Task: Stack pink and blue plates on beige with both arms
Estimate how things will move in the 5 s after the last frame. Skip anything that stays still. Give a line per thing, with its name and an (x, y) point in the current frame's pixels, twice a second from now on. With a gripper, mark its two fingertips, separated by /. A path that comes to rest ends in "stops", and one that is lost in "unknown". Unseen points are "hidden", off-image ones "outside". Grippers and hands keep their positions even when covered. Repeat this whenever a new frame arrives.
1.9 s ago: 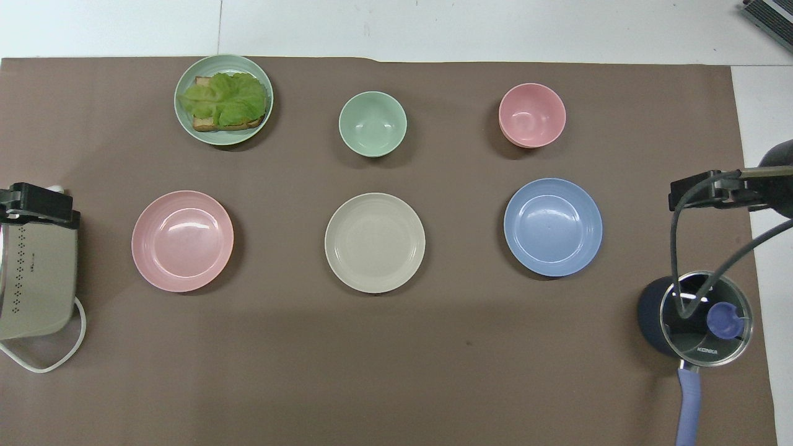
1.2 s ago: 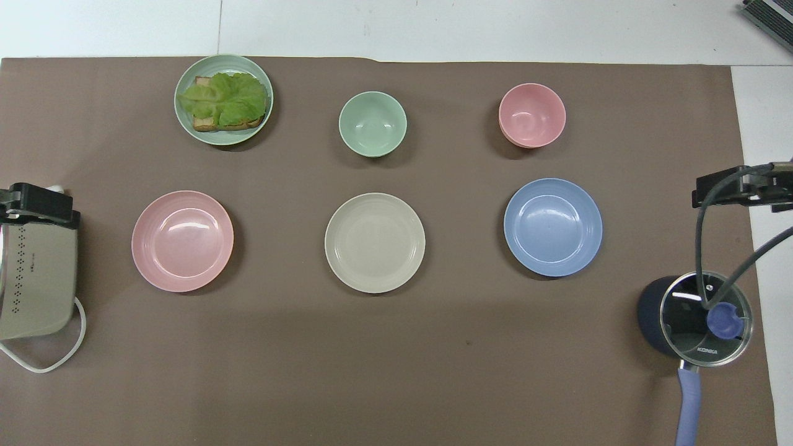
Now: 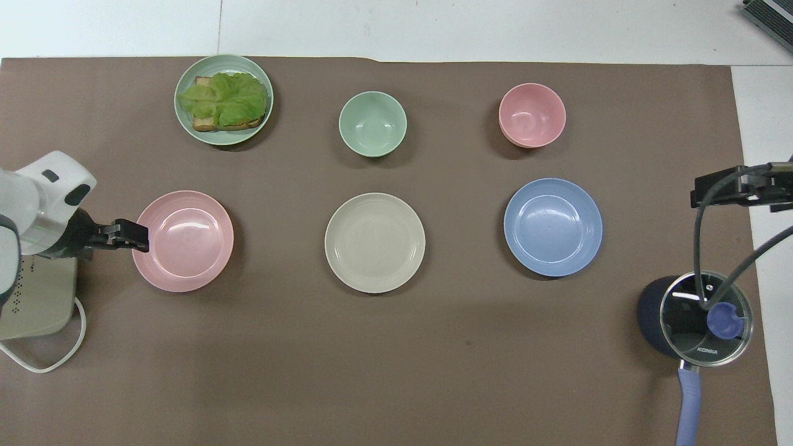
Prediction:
pink plate: (182, 240) (182, 240) (184, 242) (194, 251) (256, 254) (342, 263) (369, 251) (375, 242) stops
robot's left gripper: (138, 240)/(84, 248) (158, 257)/(112, 267) (149, 260)/(126, 268) (140, 262)/(137, 263) (185, 262)/(182, 263) (291, 279)/(289, 280) (321, 262)/(314, 264) (319, 245)/(277, 261) (173, 203)/(116, 211) (88, 200)/(12, 200) (86, 203)/(10, 203)
robot's right gripper: (772, 203)/(697, 199) (772, 203)/(697, 199) (772, 203)/(697, 199) (771, 202)/(696, 199) (766, 193)/(692, 190) (766, 193)/(692, 190) (765, 194)/(691, 191) (748, 193)/(679, 190) (695, 194)/(639, 193) (644, 193)/(598, 193) (616, 204)/(577, 206)

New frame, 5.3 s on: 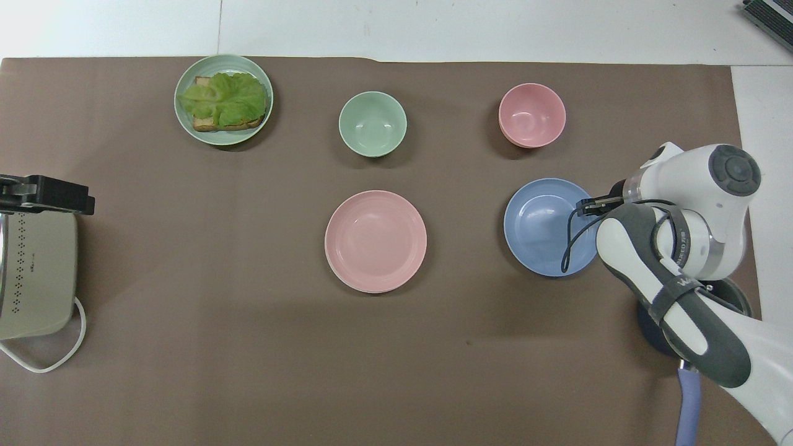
blue plate: (553, 227) (536, 220) (517, 210) (450, 211) (399, 226) (381, 238) (375, 244) stops
robot's right gripper: (604, 209)/(580, 211) (589, 209)/(586, 209) (570, 204)/(568, 205) (500, 207)/(498, 207) (454, 222)/(452, 222) (423, 238)/(421, 238) (425, 238)/(423, 239) (428, 240)/(424, 240) (447, 219)/(409, 220) (548, 186)/(500, 182) (679, 204)/(618, 194)

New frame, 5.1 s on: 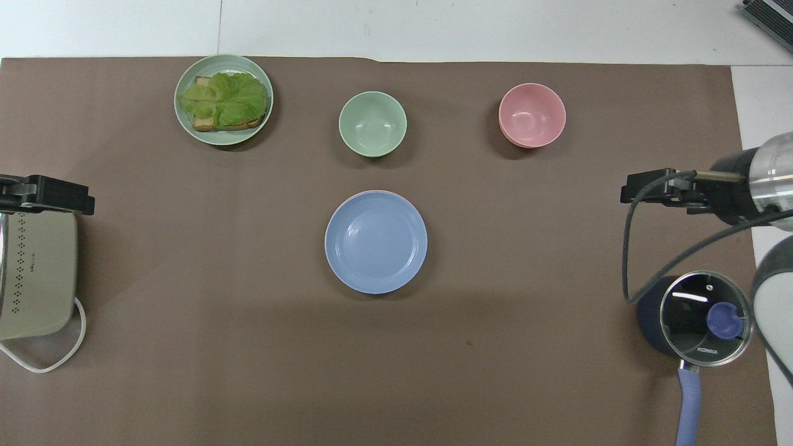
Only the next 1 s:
robot's right gripper: (689, 206)/(627, 195) (741, 207)/(668, 199) (738, 206)/(666, 198)

